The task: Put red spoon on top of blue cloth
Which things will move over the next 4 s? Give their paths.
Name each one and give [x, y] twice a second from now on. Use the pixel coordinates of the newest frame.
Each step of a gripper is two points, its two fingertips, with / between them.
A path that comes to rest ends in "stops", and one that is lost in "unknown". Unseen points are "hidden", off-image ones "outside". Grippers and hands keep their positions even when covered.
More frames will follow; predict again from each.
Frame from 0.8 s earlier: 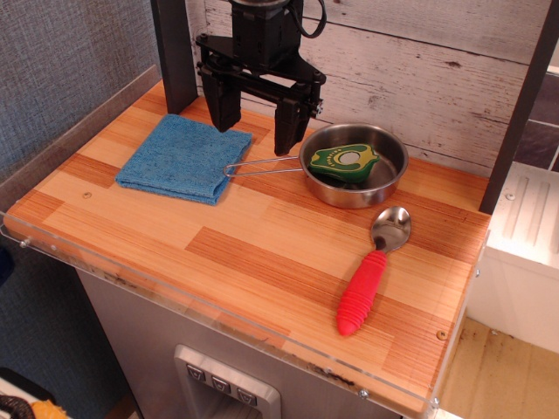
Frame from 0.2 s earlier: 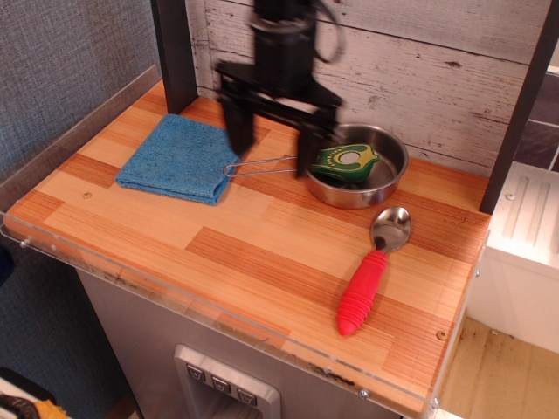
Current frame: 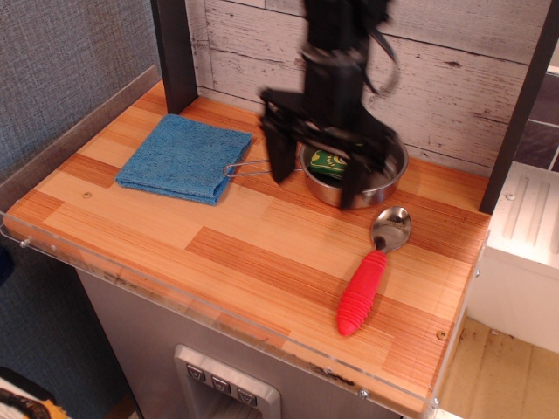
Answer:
red-handled spoon: [374, 270] [374, 270] [372, 269] [357, 248] [304, 146] [201, 147] [184, 152] [189, 157] [191, 161]
green toy pepper: [344, 163] [344, 163] [344, 163] [343, 162] [337, 155] [333, 155] stops
black robot gripper: [281, 181]/[346, 208] [301, 244]/[368, 271] [320, 285]/[378, 309] [322, 271]/[358, 286] [270, 163]/[303, 178] [169, 165]/[198, 177] [154, 167]/[182, 179] [153, 167]/[193, 182] [161, 168]/[216, 189]

